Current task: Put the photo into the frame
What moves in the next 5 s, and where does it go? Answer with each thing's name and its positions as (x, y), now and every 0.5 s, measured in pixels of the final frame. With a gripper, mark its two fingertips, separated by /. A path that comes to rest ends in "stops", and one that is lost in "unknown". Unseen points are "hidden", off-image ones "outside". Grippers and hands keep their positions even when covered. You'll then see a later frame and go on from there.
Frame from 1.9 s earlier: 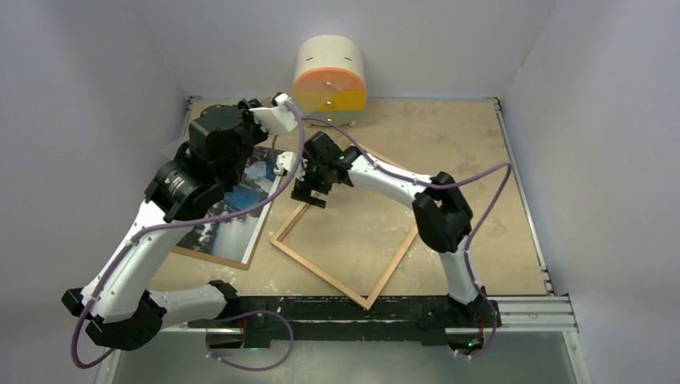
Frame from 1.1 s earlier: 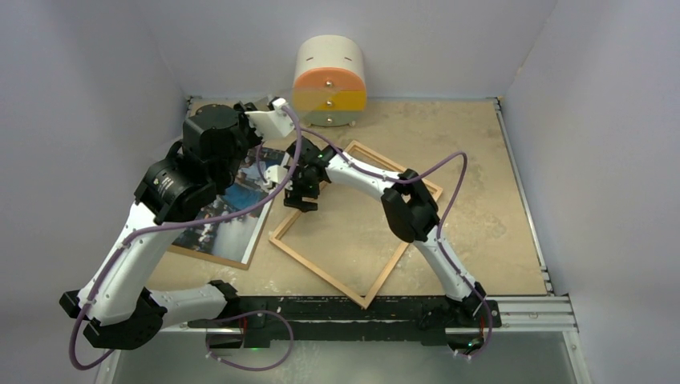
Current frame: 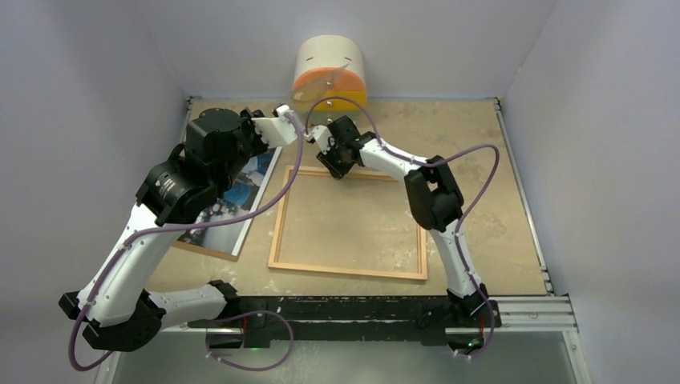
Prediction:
clear plastic sheet: (291, 115) (310, 159) (338, 220) (336, 230) (334, 240) (332, 250) (333, 247) (334, 244) (340, 233) (346, 221) (347, 216)
robot's left gripper: (243, 118)/(244, 120) (259, 137)/(260, 139) (271, 191)/(272, 192) (276, 209)/(276, 210) (272, 248)/(271, 249) (270, 257)/(270, 259) (270, 256)/(270, 257) (275, 250)/(272, 260) (283, 229)/(276, 261) (281, 209)/(283, 240) (260, 189)/(273, 211)
robot's right gripper: (335, 174)/(340, 169) (352, 161)/(375, 159) (383, 196)/(393, 216) (375, 206)/(383, 228) (366, 226)/(377, 250) (353, 239)/(366, 262) (347, 237)/(353, 252) (343, 227)/(343, 229) (363, 202)/(363, 202) (378, 204)/(378, 204) (385, 206)/(385, 206)

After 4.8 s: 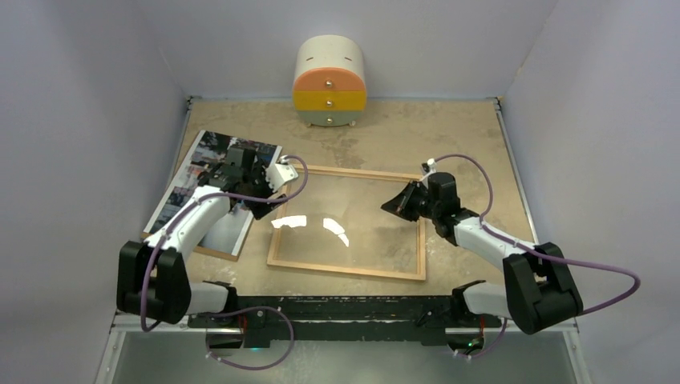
robot's right gripper: (383, 206)/(383, 206) (390, 205)/(390, 205) (393, 207)/(393, 207) (398, 207)/(398, 207) (396, 206)/(396, 206) (389, 201)/(389, 201) (387, 200)/(387, 200) (386, 201)/(386, 201) (388, 204)/(388, 204) (390, 203)/(398, 208) (397, 209)/(403, 212)

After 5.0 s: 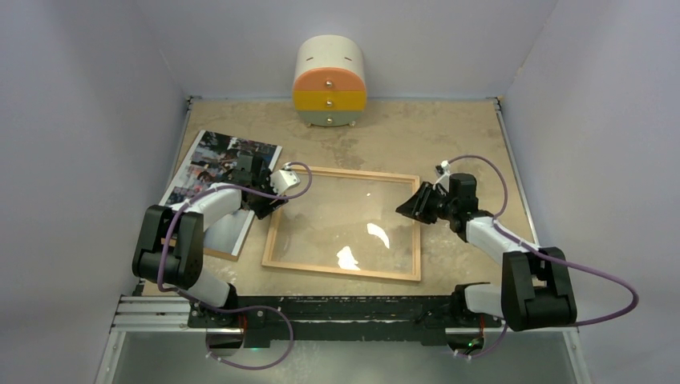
clear plastic sheet: (345, 221) (344, 217) (342, 213) (340, 210) (337, 206) (333, 203) (330, 200) (336, 210) (341, 217) stops
robot's left gripper: (260, 194)/(269, 211) (260, 195)/(269, 211) (261, 196)/(269, 211) (259, 202)/(267, 215) (256, 204)/(264, 215) stops
robot's right gripper: (397, 209)/(401, 212) (386, 199)/(386, 199) (386, 192)/(386, 192) (379, 186)/(379, 186) (366, 178)/(366, 178) (355, 170)/(355, 170) (353, 170)/(353, 170) (366, 188)/(366, 188) (374, 200)/(374, 200) (379, 209)/(380, 209) (380, 209)/(381, 210)

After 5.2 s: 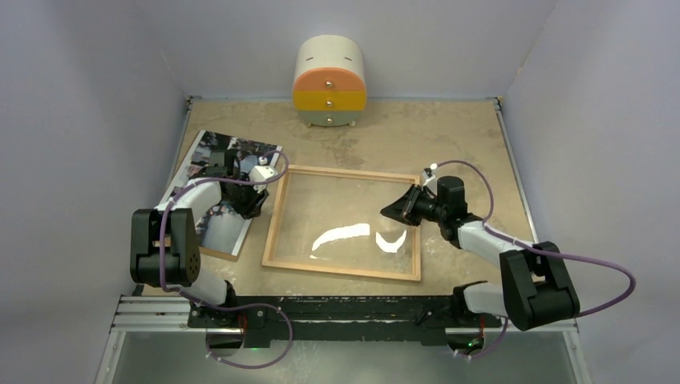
robot's right gripper: (381, 211)/(382, 211) (382, 212)/(383, 213) (380, 209)/(385, 214) (382, 214)/(390, 220) (385, 212)/(394, 218) (394, 216)/(405, 221) (397, 216)/(412, 222) (395, 217)/(408, 220) (395, 226)/(408, 229) (395, 229)/(407, 232) (391, 210)/(407, 213)

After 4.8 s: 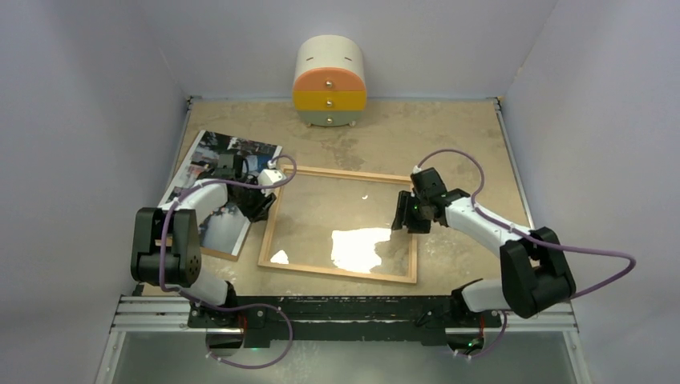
wooden picture frame: (341, 223) (341, 223) (341, 223) (344, 221) (349, 218) (358, 230) (356, 230) (351, 235) (347, 236) (347, 235) (348, 227)
clear plastic sheet: (341, 223) (341, 223) (341, 223) (344, 221) (349, 218) (358, 230) (356, 230) (351, 235) (347, 236) (347, 235) (348, 227)
robot's left gripper: (261, 208)/(267, 217) (259, 201)/(266, 212) (249, 228)/(253, 248) (259, 247)/(253, 276) (266, 224)/(265, 254) (261, 190)/(264, 219) (268, 166)/(275, 194) (283, 150)/(292, 177) (259, 149)/(272, 176) (269, 199)/(277, 228) (276, 194)/(284, 222)
robot's right gripper: (393, 227)/(408, 230) (377, 160)/(395, 163) (363, 157)/(378, 158) (376, 161)/(390, 164) (377, 167)/(392, 169) (397, 191)/(411, 195) (407, 206)/(420, 211) (407, 211)/(422, 218) (409, 203)/(431, 215) (417, 227)/(423, 230) (403, 224)/(403, 224)

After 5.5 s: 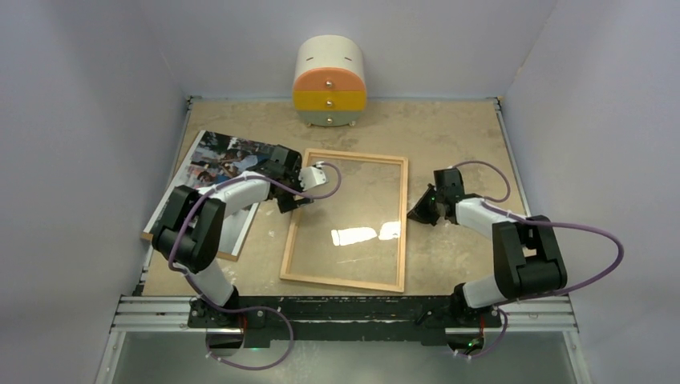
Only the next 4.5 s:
printed colour photo: (216, 191) (216, 191) (216, 191) (216, 191) (216, 191) (216, 191) (215, 190) (216, 192) (222, 200) (228, 209)
robot's left gripper: (282, 177)/(292, 205) (285, 177)/(295, 204) (201, 120)/(225, 140) (169, 134)/(186, 145) (174, 141)/(177, 143) (176, 146)/(177, 147) (180, 157)/(181, 158) (183, 159)/(185, 160) (196, 163)/(197, 163) (202, 172)/(203, 172)
robot's right gripper: (407, 215)/(408, 215) (415, 207)/(427, 217) (412, 186)/(424, 194) (375, 199)/(376, 200) (336, 203)/(336, 203) (333, 208)/(333, 208) (337, 211)/(337, 211) (339, 212)/(339, 212) (327, 207)/(327, 207) (271, 203)/(283, 207)

